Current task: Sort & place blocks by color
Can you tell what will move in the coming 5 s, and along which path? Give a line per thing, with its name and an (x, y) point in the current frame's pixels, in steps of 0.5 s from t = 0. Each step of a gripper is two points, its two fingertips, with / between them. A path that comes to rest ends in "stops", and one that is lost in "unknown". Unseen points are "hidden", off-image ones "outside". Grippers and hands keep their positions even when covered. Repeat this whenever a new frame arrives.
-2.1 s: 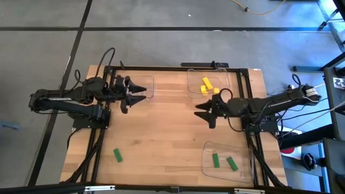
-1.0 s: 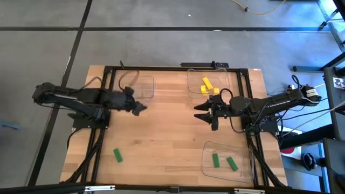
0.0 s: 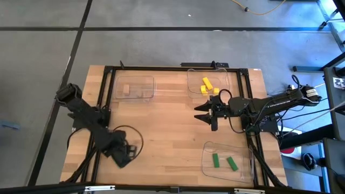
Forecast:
green block: hidden hidden hidden hidden hidden hidden hidden hidden (170, 95) (179, 103) (186, 108)
robot's left gripper: (120, 150)/(127, 151) (113, 151)/(113, 160) (121, 152)/(115, 158) (121, 152)/(114, 156) (122, 151)/(115, 155) (120, 153)/(118, 155) (126, 147)/(124, 150) (151, 110)/(151, 113) (171, 96)/(171, 98) (177, 105)/(177, 108) (187, 110)/(187, 113)
robot's right gripper: (194, 116)/(194, 109) (194, 116)/(194, 109) (194, 116)/(194, 109) (194, 114)/(195, 108) (194, 113)/(195, 107) (194, 113)/(195, 107) (194, 113)/(195, 107) (194, 113)/(195, 107) (194, 111)/(194, 104) (191, 110)/(192, 103) (181, 114)/(182, 106)

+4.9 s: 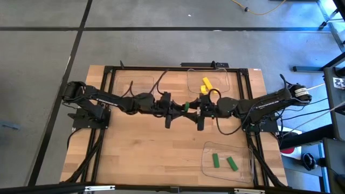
green block: (186, 108) (186, 108) (187, 108) (197, 107) (207, 105) (211, 117) (217, 147) hidden hidden hidden (225, 164)
robot's left gripper: (187, 110)/(187, 113) (187, 110)/(187, 112) (187, 109)/(187, 112) (182, 106)/(182, 111) (161, 95)/(161, 101) (151, 92)/(151, 98) (151, 90)/(151, 96) (150, 88)/(151, 93) stops
robot's right gripper: (181, 113)/(183, 105) (183, 110)/(183, 103) (183, 108)/(183, 104) (187, 108)/(187, 104) (204, 105)/(204, 101) (206, 107)/(206, 103) (215, 148)/(214, 144) (222, 167)/(224, 164) (221, 164)/(224, 161) (221, 163)/(226, 159) (227, 168)/(229, 162)

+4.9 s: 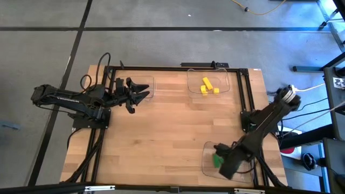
robot's left gripper: (149, 86)/(150, 92) (149, 87)/(149, 93) (150, 92)/(149, 98) (150, 91)/(149, 97) (145, 96)/(145, 96) (137, 102)/(137, 102) (135, 106)/(135, 106) (136, 109)/(136, 109) stops
robot's right gripper: (225, 168)/(228, 162) (210, 131)/(211, 126) (201, 114)/(201, 111) (202, 111)/(202, 110) (203, 114)/(203, 114) (203, 114)/(203, 114) (203, 114)/(203, 114) (207, 113)/(207, 113) (215, 114)/(215, 114) (218, 113)/(218, 113) (215, 113)/(215, 113)

